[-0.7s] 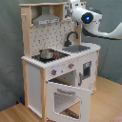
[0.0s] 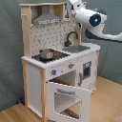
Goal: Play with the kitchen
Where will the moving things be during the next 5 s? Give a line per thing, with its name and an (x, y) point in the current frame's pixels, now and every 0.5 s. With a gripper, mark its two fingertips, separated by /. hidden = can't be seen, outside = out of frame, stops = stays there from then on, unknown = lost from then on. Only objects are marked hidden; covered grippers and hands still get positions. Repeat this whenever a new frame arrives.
gripper: (67, 3)/(69, 15) (69, 8)/(72, 19) (72, 15)/(75, 25) (75, 22)/(79, 31) (78, 27)/(83, 36) (75, 40)/(81, 46) (71, 52)/(78, 57) (70, 56)/(77, 59) (71, 58)/(77, 62) (70, 60)/(77, 64) (70, 62)/(76, 66)

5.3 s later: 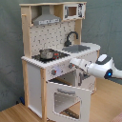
gripper: (70, 62)/(76, 66) (70, 62)/(75, 67) (70, 63)/(75, 67) (69, 63)/(74, 68) (69, 63)/(73, 68) (71, 65)/(71, 65) stops

